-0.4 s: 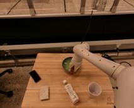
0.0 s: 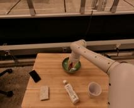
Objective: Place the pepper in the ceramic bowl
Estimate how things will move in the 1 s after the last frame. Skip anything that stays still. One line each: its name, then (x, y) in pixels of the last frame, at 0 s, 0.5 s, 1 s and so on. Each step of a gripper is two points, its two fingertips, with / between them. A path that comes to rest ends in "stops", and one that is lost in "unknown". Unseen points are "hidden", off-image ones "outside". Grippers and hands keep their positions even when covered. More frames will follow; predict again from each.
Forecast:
robot's right gripper: (73, 67)/(70, 66) (75, 67)/(67, 61) (77, 67)/(67, 60)

